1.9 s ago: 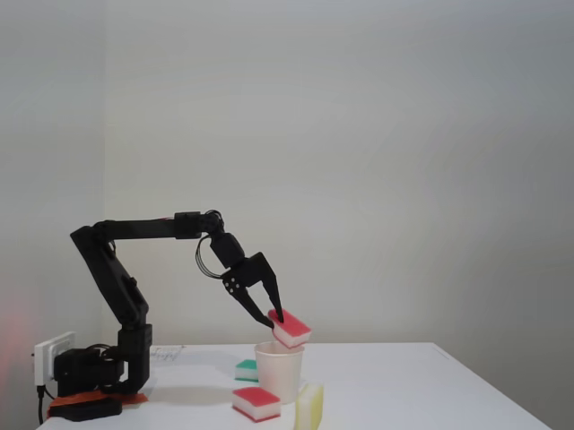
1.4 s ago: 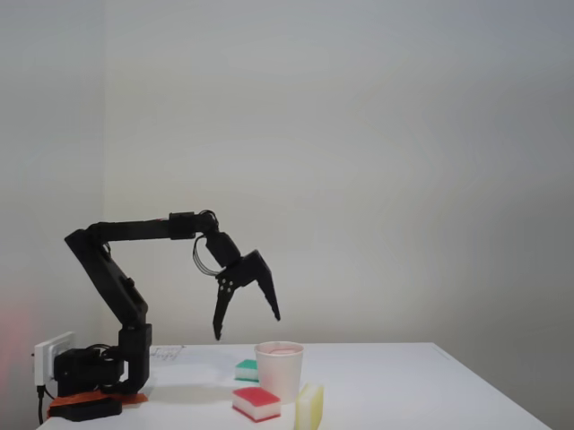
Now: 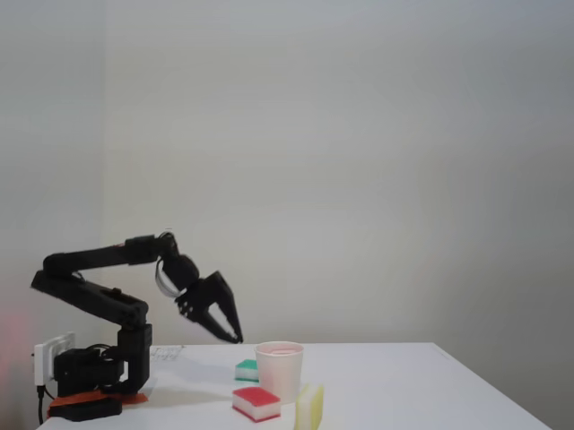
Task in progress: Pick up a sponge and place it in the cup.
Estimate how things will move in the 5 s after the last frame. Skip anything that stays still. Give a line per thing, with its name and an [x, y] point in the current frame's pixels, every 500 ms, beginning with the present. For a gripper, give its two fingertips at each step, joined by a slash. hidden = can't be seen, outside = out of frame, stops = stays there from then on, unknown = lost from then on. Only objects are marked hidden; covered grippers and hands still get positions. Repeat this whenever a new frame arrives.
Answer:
black robot gripper: [242, 341]/[237, 342] [226, 362]/[220, 363] [210, 384]/[204, 385] stops

